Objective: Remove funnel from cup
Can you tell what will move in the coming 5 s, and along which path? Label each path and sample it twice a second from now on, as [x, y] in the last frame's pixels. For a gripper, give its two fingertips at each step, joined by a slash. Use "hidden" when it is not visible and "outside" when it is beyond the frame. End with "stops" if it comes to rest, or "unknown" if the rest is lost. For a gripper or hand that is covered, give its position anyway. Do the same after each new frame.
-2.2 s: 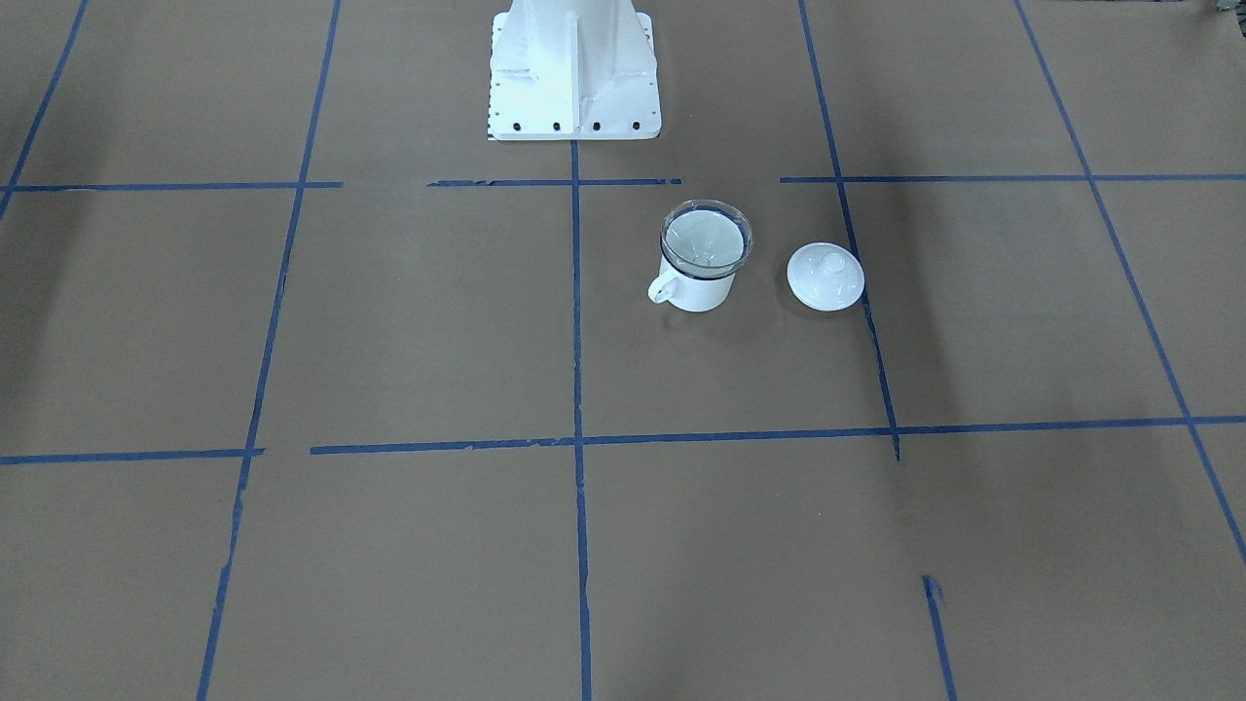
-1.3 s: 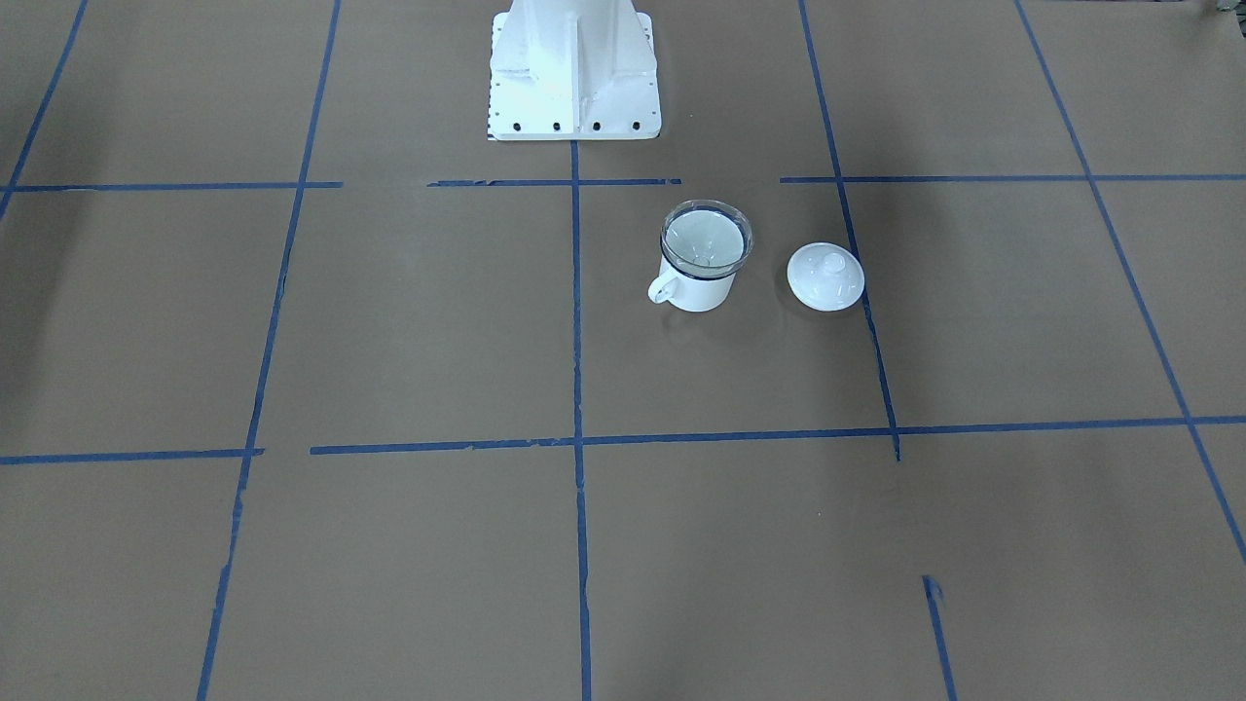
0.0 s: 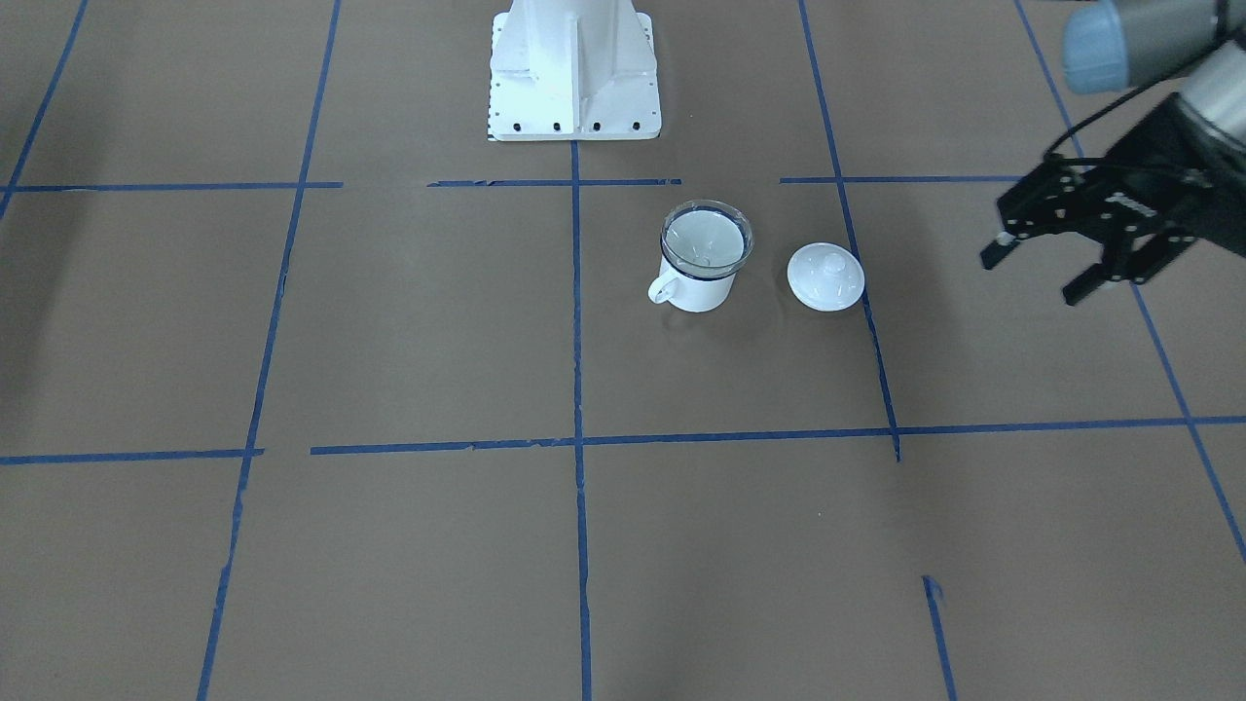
clear plastic funnel: [705, 245] [705, 245] [705, 245] [705, 245] [705, 245] [710, 237] [742, 207] [748, 307] [753, 407] [815, 500] [827, 532]
robot's left gripper: [1058, 298]/[981, 264] [808, 242]/[734, 235] [707, 222]/[640, 229] [696, 248]/[640, 257] [683, 253]/[654, 257] [673, 243]/[670, 243] [701, 181]/[698, 181] [690, 227]/[687, 227] [729, 383]/[728, 384] [820, 504]/[819, 505] [831, 541]/[830, 543]

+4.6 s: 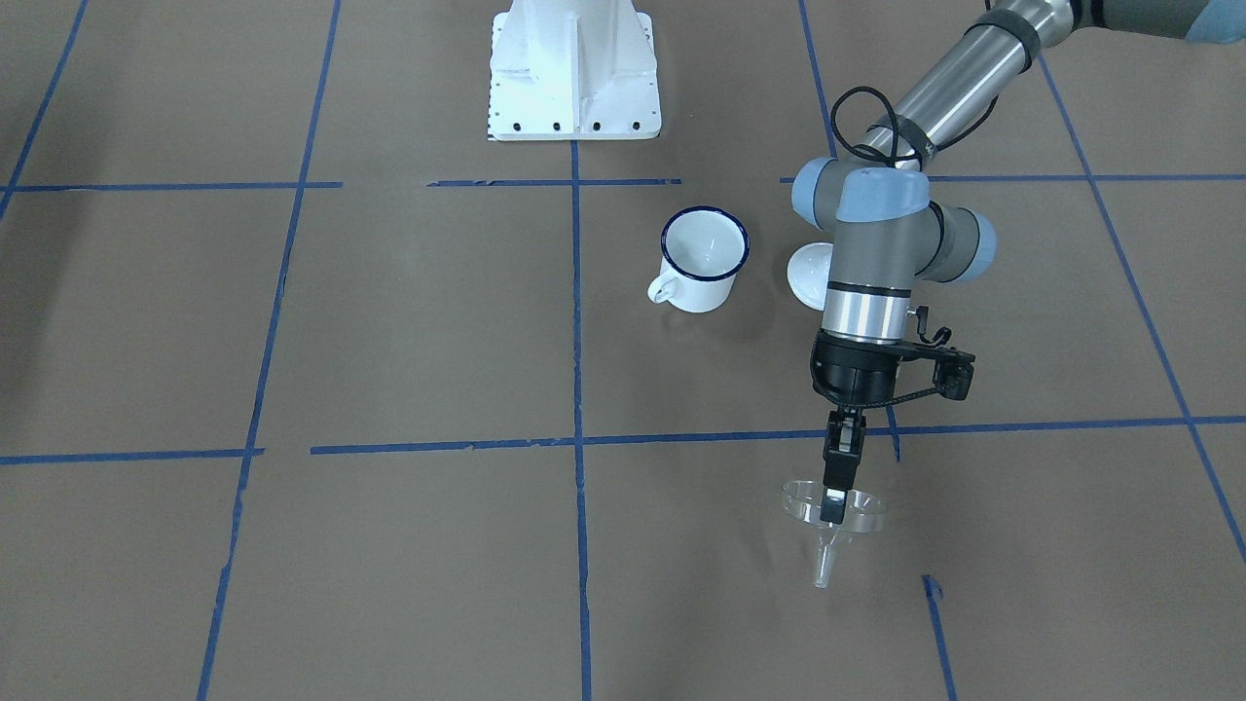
robot's left gripper: [830, 518]/[830, 519] [830, 542]/[829, 544] [829, 516]/[809, 537] [840, 425]/[786, 432] [893, 346]/[818, 336] [949, 304]/[876, 290] [938, 274]/[869, 266] [888, 277]/[823, 270] [878, 283]/[814, 277] [861, 277]/[805, 270] [854, 274]/[807, 269]

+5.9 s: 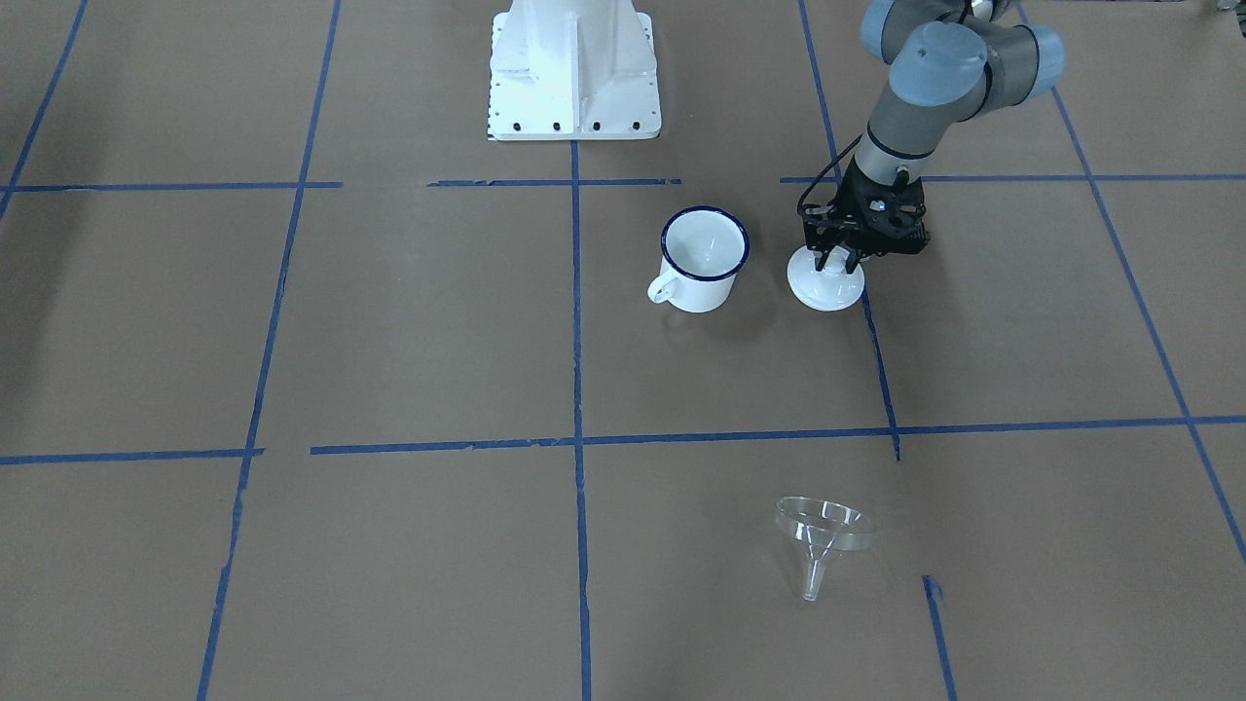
white round lid: [825, 276] [812, 245] [798, 214] [779, 192] [744, 209] [708, 226] [699, 234] stops
robot's left gripper: [854, 272]/[818, 268] [845, 265]/[821, 262] [840, 198]/[814, 194] [745, 186]/[718, 185] [718, 208]/[691, 210] [716, 217]/[690, 219] [718, 220]/[692, 222] [722, 222]/[696, 224] stops

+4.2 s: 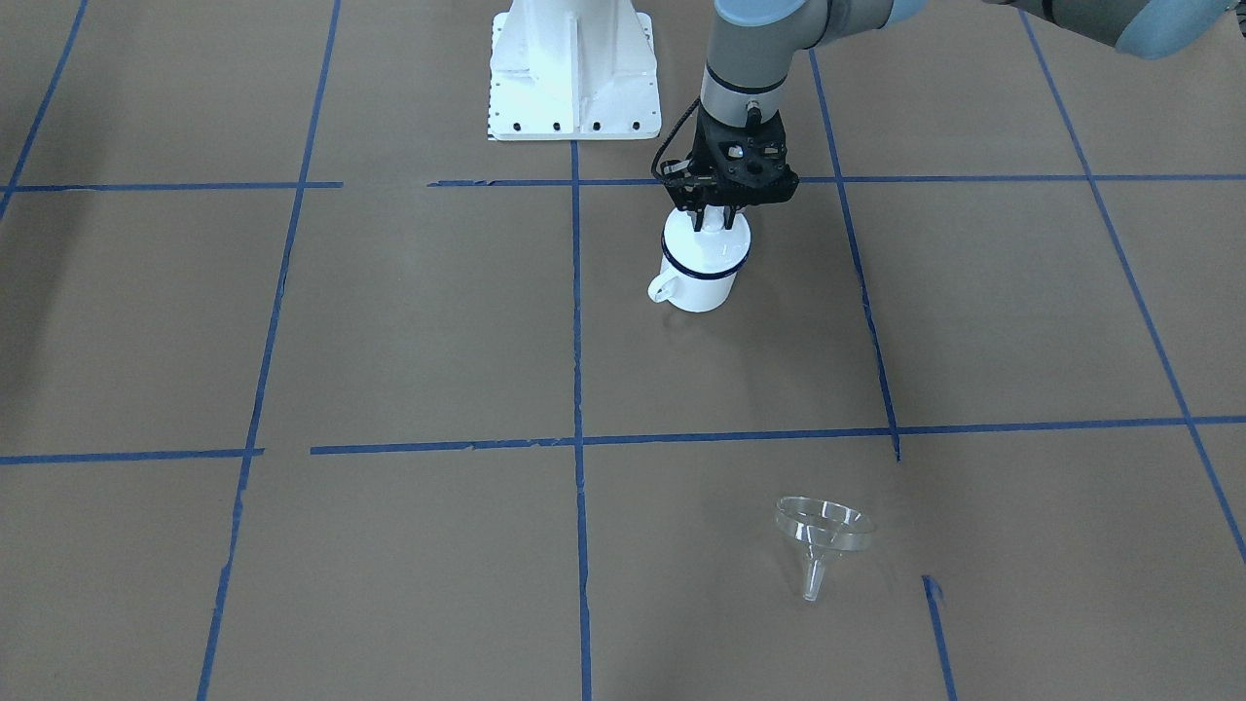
robot's left gripper: [727, 227]/[701, 228] [727, 227]/[701, 229] [726, 228]/[700, 229] [729, 228]/[697, 230] [767, 221]/[695, 220] [934, 246]/[851, 227] [1221, 273]/[1129, 248] outside outside outside outside

